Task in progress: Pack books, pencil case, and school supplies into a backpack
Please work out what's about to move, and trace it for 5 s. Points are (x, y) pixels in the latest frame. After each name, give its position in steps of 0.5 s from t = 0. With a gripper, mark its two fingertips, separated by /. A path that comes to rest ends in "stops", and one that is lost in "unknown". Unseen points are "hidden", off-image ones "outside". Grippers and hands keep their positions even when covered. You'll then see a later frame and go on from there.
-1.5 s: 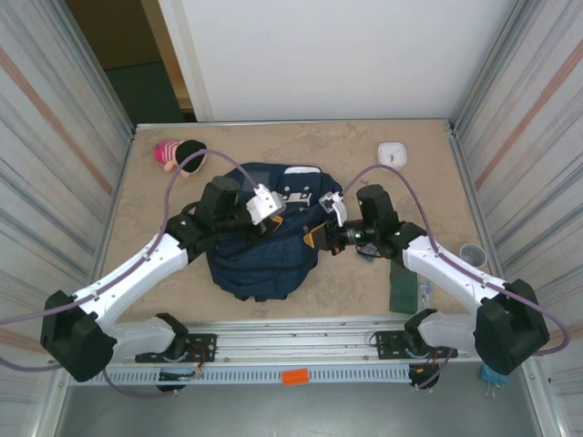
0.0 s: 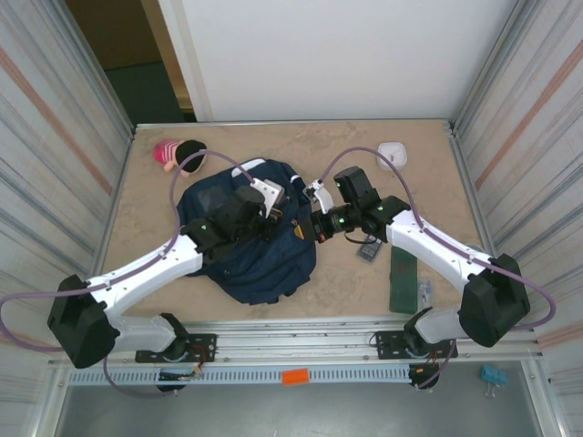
navy blue backpack: (250, 229) (252, 229) (255, 228) (259, 229) (262, 230) (261, 229) (260, 229) (260, 229) (260, 229) (267, 227) (276, 224)
robot's left gripper: (275, 209)/(276, 209) (282, 204)/(284, 205) (283, 197)/(284, 198) (291, 209)/(291, 210) (273, 203)/(282, 212) (259, 254)/(270, 254) (263, 260)/(275, 259) (271, 260)/(280, 259) (278, 259)/(281, 259) (273, 260)/(274, 260) (257, 267)/(259, 267)
robot's right gripper: (297, 229)/(297, 229) (290, 238)/(290, 238) (299, 225)/(311, 225) (293, 212)/(304, 219) (287, 216)/(288, 216) (280, 216)/(282, 216) (278, 217)/(279, 217) (277, 218)/(278, 218) (277, 219)/(279, 219) (284, 218)/(286, 218) (302, 206)/(303, 207)

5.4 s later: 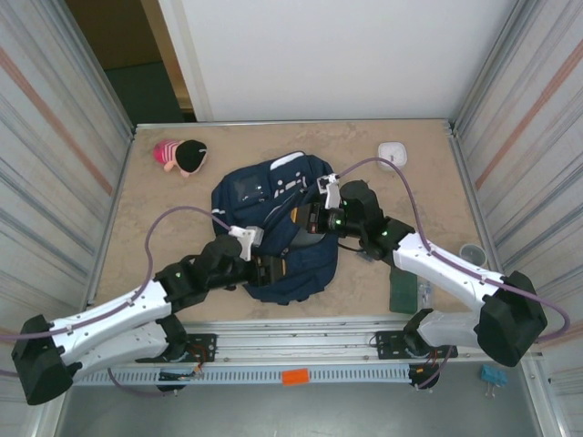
robot's left gripper: (271, 262)/(285, 264) (283, 255)/(293, 256) (282, 255)/(292, 256) (279, 256)/(285, 256) (276, 255)/(277, 255) (276, 256)/(279, 256) (274, 257)/(279, 257) (272, 257)/(273, 257) (262, 263)/(263, 264) (274, 256)/(275, 256) (252, 246)/(253, 246)
robot's right gripper: (293, 211)/(294, 211) (289, 211)/(290, 211) (287, 213)/(288, 213) (285, 215)/(287, 215) (286, 215)/(287, 215) (287, 214)/(288, 214) (284, 216)/(285, 216) (287, 214)/(289, 214) (303, 201)/(304, 202) (280, 219)/(289, 222) (296, 202)/(297, 202)

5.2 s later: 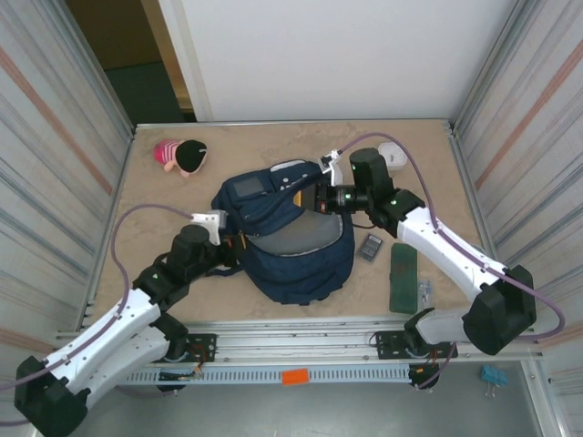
navy blue backpack: (285, 230) (281, 229) (280, 224) (276, 215) stops
green pencil case: (404, 278) (404, 278) (404, 278) (404, 278) (404, 278) (404, 278) (391, 277) (381, 276) (380, 276) (377, 275) (369, 250)
robot's left gripper: (240, 236)/(241, 236) (222, 214)/(228, 212) (203, 226)/(218, 218) (202, 234)/(217, 225) (205, 233)/(220, 224) (206, 228)/(221, 220) (209, 232)/(222, 223) (209, 232)/(222, 223) (209, 232)/(222, 223) (209, 232)/(223, 224) (234, 211)/(252, 217)
robot's right gripper: (296, 196)/(297, 196) (293, 188)/(294, 188) (278, 187)/(278, 187) (259, 207)/(269, 209) (276, 238)/(297, 241) (374, 247)/(401, 259) (377, 257)/(401, 271) (367, 244)/(397, 255) (365, 267)/(396, 273) (367, 269)/(390, 273) (361, 235)/(383, 242)

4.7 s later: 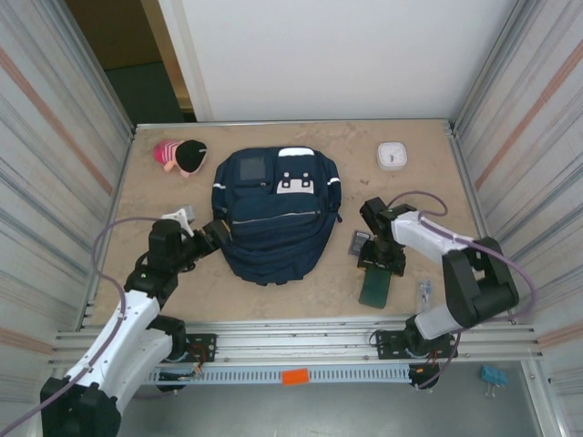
navy blue backpack: (275, 213) (275, 213) (275, 213) (278, 215) (284, 234) (283, 233) (283, 233) (281, 231) stops
green pencil case: (378, 274) (363, 234) (360, 237) (365, 240) (364, 242) (344, 245) (325, 248) (305, 240) (287, 220) (277, 218) (275, 217)
robot's left gripper: (212, 232)/(226, 224) (257, 214)/(274, 231) (268, 208)/(284, 228) (280, 207)/(280, 208) (278, 209)/(279, 209) (280, 201)/(281, 202) (278, 192)/(278, 192) stops
robot's right gripper: (368, 266)/(391, 271) (355, 227)/(374, 234) (352, 230)/(370, 236) (357, 235)/(375, 243) (360, 225)/(375, 234) (324, 226)/(341, 220) (311, 240)/(329, 241) (298, 231)/(313, 244) (283, 206)/(294, 224) (291, 217)/(304, 232) (288, 219)/(295, 227)

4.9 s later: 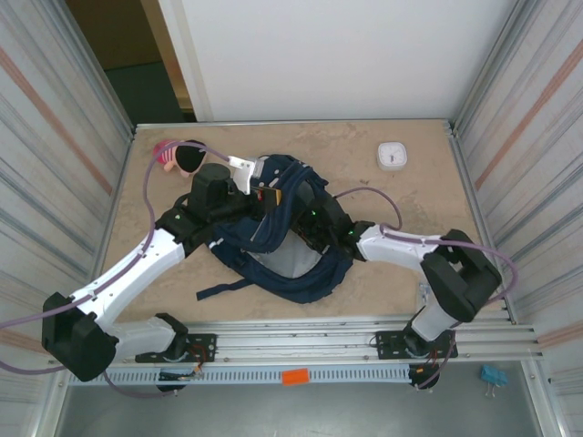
navy blue backpack: (280, 229) (273, 230) (267, 232) (262, 233) (261, 233) (261, 233) (261, 233) (261, 233) (257, 234) (243, 239) (230, 245)
green pencil case: (277, 218) (267, 217) (256, 216) (247, 215) (246, 216) (245, 216) (245, 216) (245, 216) (240, 217) (226, 221) (211, 225)
small grey calculator: hidden hidden hidden (359, 243) (359, 243) (360, 241) (345, 216) (331, 204) hidden hidden (336, 208)
robot's left gripper: (279, 191)/(279, 191) (278, 191)/(278, 191) (263, 189)/(264, 189) (242, 200)/(243, 200) (241, 200)/(242, 200) (241, 200)/(242, 200) (241, 200)/(242, 200) (242, 200)/(243, 200) (225, 204)/(226, 204) (197, 218)/(198, 218) (198, 215)/(199, 215)
robot's right gripper: (291, 221)/(300, 230) (267, 209)/(272, 214) (274, 210)/(284, 217) (352, 212)/(375, 224) (353, 241)/(377, 249) (355, 244)/(371, 249) (343, 219)/(358, 224) (301, 223)/(319, 228) (326, 203)/(347, 209) (314, 194)/(329, 196) (320, 200)/(335, 202)

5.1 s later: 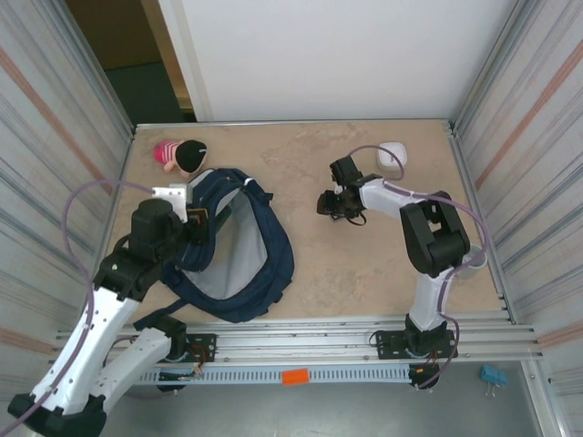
navy blue backpack: (227, 246) (234, 228) (242, 209) (246, 205) (247, 210) (219, 193) (198, 195) (207, 204) (222, 214) (232, 231) (233, 233)
green pencil case: (208, 226) (210, 211) (213, 195) (217, 192) (221, 197) (192, 182) (167, 187) (176, 195) (192, 201) hidden hidden
small grey calculator: (336, 208) (341, 215) (347, 222) (349, 224) (349, 222) (350, 224) (351, 225) (356, 228) (363, 232) stops
pink plush doll with black hair: (180, 156) hidden hidden hidden hidden hidden hidden hidden (174, 168) stops
robot's left gripper: (201, 210)/(202, 210) (199, 186)/(201, 186) (198, 148)/(199, 148) (195, 129)/(197, 130) (210, 139)/(211, 139) (164, 117)/(165, 117) (148, 123)/(149, 124) (163, 133)/(165, 134) (185, 147)/(186, 147) (230, 188)/(231, 188) (235, 199)/(236, 199)
robot's right gripper: (324, 208)/(339, 210) (344, 211)/(369, 218) (355, 227)/(383, 238) (350, 225)/(378, 237) (350, 222)/(373, 231) (355, 223)/(384, 233) (346, 223)/(375, 232) (341, 220)/(364, 228) (360, 222)/(389, 231) (365, 220)/(394, 228) (351, 230)/(380, 237)

